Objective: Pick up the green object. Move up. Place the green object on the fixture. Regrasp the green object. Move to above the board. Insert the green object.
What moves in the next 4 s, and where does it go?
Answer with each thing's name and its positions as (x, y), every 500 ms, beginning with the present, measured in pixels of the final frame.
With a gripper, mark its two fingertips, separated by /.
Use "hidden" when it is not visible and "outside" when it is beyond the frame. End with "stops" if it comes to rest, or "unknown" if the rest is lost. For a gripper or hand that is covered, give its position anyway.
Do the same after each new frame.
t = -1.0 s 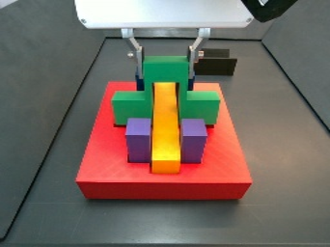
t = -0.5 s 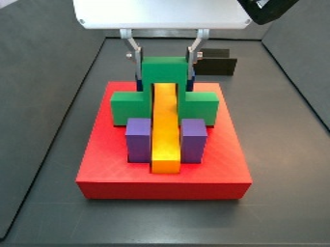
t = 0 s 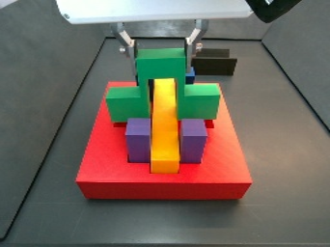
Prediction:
green arch block: (162, 88) (163, 88) (163, 88) (161, 88) (161, 96) (162, 97) (167, 100) (166, 105) (166, 110)
gripper: (175, 68)/(148, 69) (177, 70)/(151, 71) (176, 69)/(150, 71) (174, 70)/(147, 71) (174, 81)/(148, 81) (175, 83)/(150, 83) (179, 89)/(155, 88) (177, 96)/(154, 95) (177, 107)/(154, 107)

